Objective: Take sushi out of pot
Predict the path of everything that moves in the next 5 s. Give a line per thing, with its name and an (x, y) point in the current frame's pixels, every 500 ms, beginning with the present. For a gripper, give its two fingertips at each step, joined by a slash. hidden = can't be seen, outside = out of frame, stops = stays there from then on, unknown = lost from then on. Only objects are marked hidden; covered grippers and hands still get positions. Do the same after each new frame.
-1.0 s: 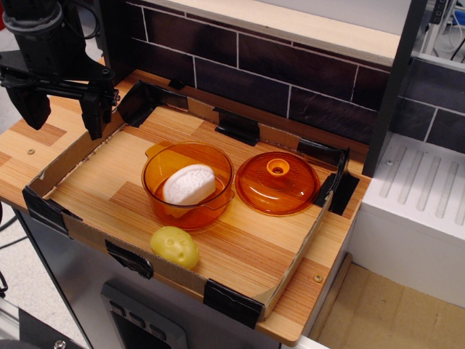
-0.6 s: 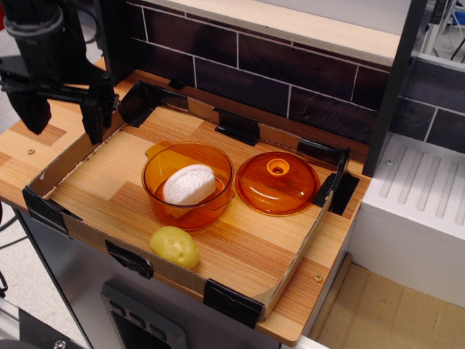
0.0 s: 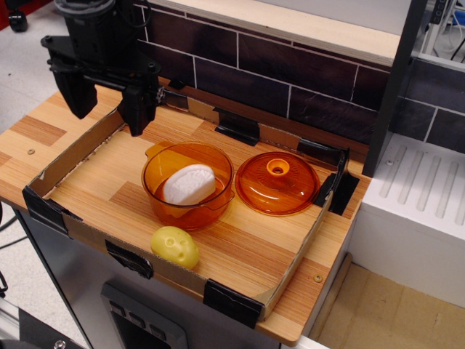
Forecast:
white and orange toy sushi: (189, 189) (189, 189) (189, 189) (189, 190) (187, 193) (181, 168) (173, 90) (172, 92) (175, 113) (176, 128) (180, 139)
black robot gripper: (81, 118)/(137, 135) (118, 136)/(170, 158) (155, 155)/(203, 182) (163, 172)/(210, 198) (166, 187)/(204, 208) (161, 167)/(199, 185) (150, 95)/(193, 101) (155, 93)/(188, 106) (163, 112)/(186, 128) (161, 119)/(189, 141) (163, 119)/(201, 149)

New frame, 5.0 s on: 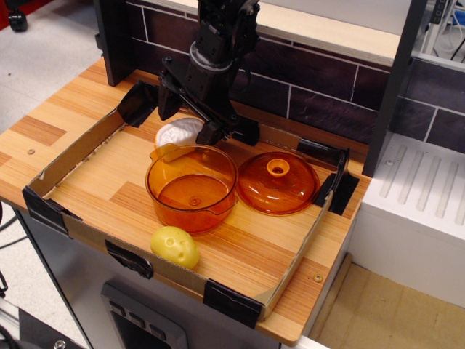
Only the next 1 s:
black robot gripper: (163, 119)/(201, 149) (154, 94)/(195, 121) (141, 42)/(193, 65)

